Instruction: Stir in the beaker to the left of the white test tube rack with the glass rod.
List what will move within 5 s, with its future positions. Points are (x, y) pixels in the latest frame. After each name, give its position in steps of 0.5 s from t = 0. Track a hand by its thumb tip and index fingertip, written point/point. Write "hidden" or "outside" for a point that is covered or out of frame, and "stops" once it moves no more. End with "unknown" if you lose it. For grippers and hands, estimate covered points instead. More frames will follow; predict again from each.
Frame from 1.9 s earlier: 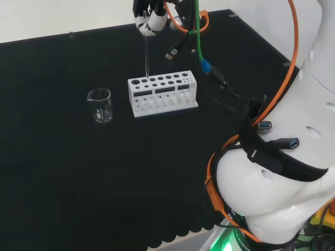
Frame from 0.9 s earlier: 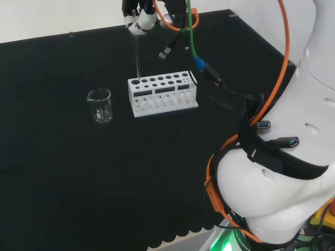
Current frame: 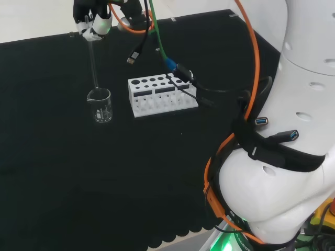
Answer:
glass rod: (92, 52) (87, 57) (91, 59) (95, 60) (95, 67) (94, 74) (93, 81) (96, 75) (102, 72) (108, 74) (102, 80)
five-fingered robot hand: (87, 36)/(83, 30) (82, 41)/(77, 35) (87, 42)/(82, 36) (91, 43)/(86, 38) (91, 51)/(86, 45) (90, 58)/(86, 53) (90, 65)/(85, 60) (93, 60)/(88, 55) (100, 57)/(95, 52) (108, 61)/(104, 55) (101, 66)/(96, 61)

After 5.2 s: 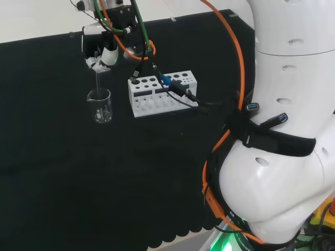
glass rod: (98, 82) (94, 78) (100, 80) (107, 81) (101, 81) (98, 79) (101, 75) (104, 74) (103, 81) (97, 83) (89, 80)
five-fingered robot hand: (96, 68)/(91, 63) (92, 63)/(87, 58) (99, 65)/(95, 60) (107, 68)/(102, 62) (100, 67)/(95, 62) (96, 64)/(91, 59) (99, 60)/(93, 56) (103, 60)/(97, 54) (101, 67)/(96, 62) (94, 69)/(89, 64) (86, 66)/(80, 61)

